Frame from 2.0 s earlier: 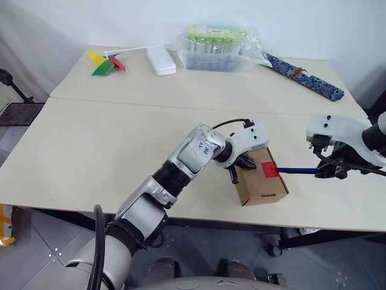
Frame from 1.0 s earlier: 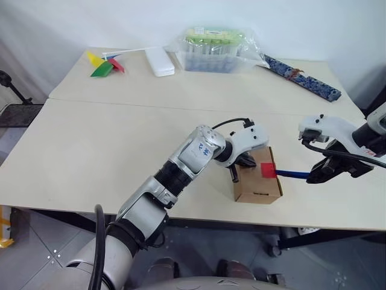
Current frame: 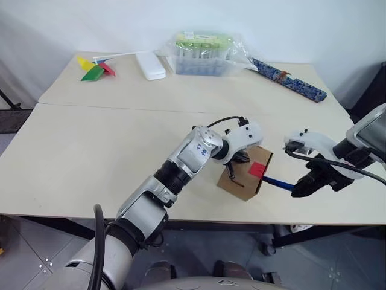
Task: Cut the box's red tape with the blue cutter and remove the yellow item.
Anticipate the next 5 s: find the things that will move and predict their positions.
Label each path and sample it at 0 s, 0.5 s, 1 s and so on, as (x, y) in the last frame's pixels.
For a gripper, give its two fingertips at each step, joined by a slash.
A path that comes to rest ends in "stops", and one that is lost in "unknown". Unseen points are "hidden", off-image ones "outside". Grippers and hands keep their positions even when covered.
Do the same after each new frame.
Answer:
cardboard box with red tape: (245, 172) (245, 168) (245, 163) (244, 162) (239, 161) (236, 160) (232, 158) (232, 156) (238, 156) (229, 152) (224, 156)
blue cutter: (276, 183) (266, 193) (256, 206) (270, 173) (309, 147) (313, 148) (312, 166) (311, 166) hidden hidden hidden
left gripper: (249, 162)/(250, 160) (250, 159)/(251, 158) (251, 157)/(252, 155) (249, 155)/(250, 153) (244, 154)/(245, 152) (241, 153)/(243, 152) (233, 149)/(234, 148) (217, 144)/(218, 142) (198, 143)/(199, 140) (208, 161)/(209, 158) (201, 166)/(202, 164)
right gripper: (291, 195)/(294, 189) (284, 203)/(287, 196) (278, 213)/(280, 205) (291, 179)/(294, 173) (332, 157)/(336, 150) (315, 157)/(327, 150) (289, 166)/(309, 157) (278, 159)/(291, 150) (267, 158)/(272, 152) (248, 151)/(250, 148) (244, 156)/(245, 153)

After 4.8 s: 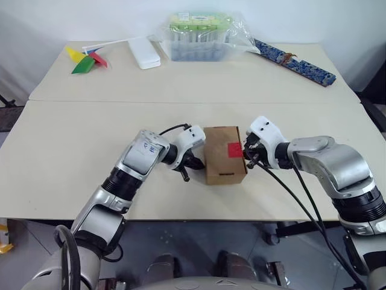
left gripper: (204, 169)/(206, 166) (196, 163)/(197, 161) (213, 142)/(203, 124) (215, 136)/(211, 128) (218, 139)/(218, 137) (221, 146)/(222, 144) (221, 151)/(223, 149) (221, 153)/(222, 151) stops
right gripper: (242, 154)/(244, 151) (245, 158)/(247, 156) (267, 143)/(268, 141) (261, 142)/(263, 141) (252, 144)/(259, 139) (239, 149)/(256, 140) (237, 151)/(258, 141) (241, 152)/(261, 141) (248, 163)/(267, 152) (254, 164)/(274, 154) (246, 155)/(253, 150)

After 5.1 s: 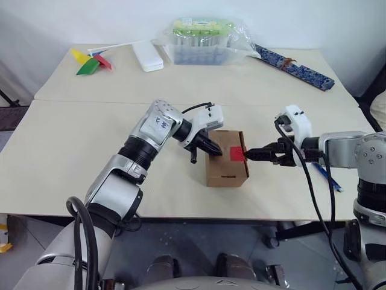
left gripper: (221, 155)/(223, 153) (221, 155)/(223, 153) (222, 156)/(224, 155) (224, 158)/(226, 156) (224, 159)/(225, 158) (224, 159)/(225, 158) (224, 159)/(225, 157) (224, 159)/(225, 157) (224, 160)/(225, 158) (224, 162)/(226, 160) (224, 165)/(226, 163)
right gripper: (244, 155)/(246, 152) (241, 165)/(244, 162) (242, 166)/(244, 164) (244, 166)/(247, 163) (252, 156)/(253, 154) (249, 159)/(250, 157) (250, 156)/(252, 154) (248, 160)/(250, 158) (249, 163)/(251, 161) (250, 166)/(252, 163) (249, 171)/(252, 167)

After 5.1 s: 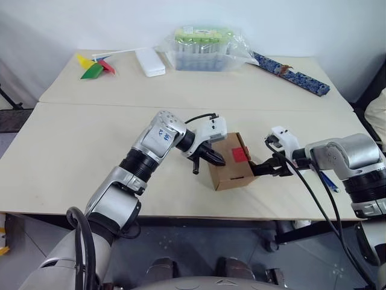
blue cutter: (317, 169) (317, 171) (318, 170) (319, 170) (319, 171) (318, 169) (317, 165) (314, 164) (311, 162) stops
left gripper: (224, 166)/(226, 164) (225, 167)/(226, 166) (224, 167)/(226, 166) (225, 167)/(226, 165) (224, 168)/(225, 166) (222, 167)/(223, 165) (219, 165)/(221, 163) (217, 164)/(218, 163) stops
right gripper: (249, 172)/(252, 168) (251, 173)/(253, 169) (252, 172)/(264, 162) (254, 172)/(265, 161) (265, 176)/(280, 162) (265, 173)/(274, 164) (256, 158)/(258, 156) (250, 155)/(252, 154) (245, 161)/(247, 159) (241, 164)/(243, 162) (242, 163)/(245, 162)

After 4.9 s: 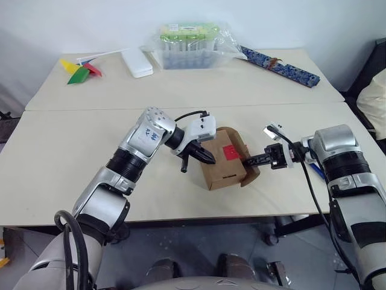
cardboard box with red tape: (228, 158) (230, 158) (233, 153) (231, 149) (225, 147) (216, 145) (216, 145) (217, 145) (218, 147) (217, 152) (214, 158)
blue cutter: (310, 162) (314, 164) (317, 164) (319, 165) (319, 165) (314, 162) (312, 161) (312, 161) (313, 162) (316, 164) (317, 166)
yellow plush toy: hidden hidden hidden hidden hidden hidden hidden (209, 150) (203, 154) (193, 161) (192, 165)
left gripper: (215, 164)/(216, 162) (218, 164)/(220, 162) (219, 161)/(220, 159) (214, 161)/(215, 159) (205, 164)/(207, 163) (201, 149)/(201, 147) (208, 141)/(208, 139) (203, 139)/(203, 137) (187, 143)/(188, 141) (169, 156)/(170, 154) (169, 164)/(170, 161)
right gripper: (242, 164)/(244, 162) (244, 161)/(246, 160) (246, 152)/(248, 153) (242, 144)/(244, 146) (234, 139)/(236, 140) (228, 137)/(230, 138) (229, 138)/(231, 140) (232, 139)/(234, 140) (241, 143)/(243, 144) (252, 151)/(254, 153) (247, 161)/(249, 163)

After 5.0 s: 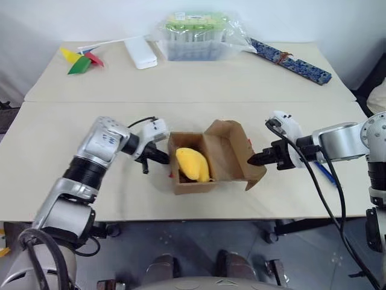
cardboard box with red tape: (214, 158) (211, 160) (213, 161) (216, 159) (216, 160) (217, 160) stops
yellow plush toy: (192, 165) (188, 169) (194, 169) (193, 171) (191, 172) (193, 171) (194, 171) (198, 167) (198, 149) (163, 149) (129, 150)
left gripper: (169, 164)/(170, 161) (152, 161)/(152, 159) (164, 162)/(164, 160) (170, 162)/(169, 159) (161, 164)/(157, 156) (173, 154)/(169, 130) (192, 175)/(197, 149) (194, 171)/(200, 156) (194, 147)/(197, 140) (161, 152)/(163, 147) (127, 158)/(129, 153)
right gripper: (247, 161)/(249, 163) (245, 159)/(247, 160) (244, 162)/(251, 160) (238, 156)/(261, 141) (269, 146)/(285, 129) (262, 162)/(270, 135) (243, 170)/(249, 134) (242, 168)/(250, 132) (244, 163)/(251, 127) (230, 139)/(235, 108) (216, 116)/(219, 90)

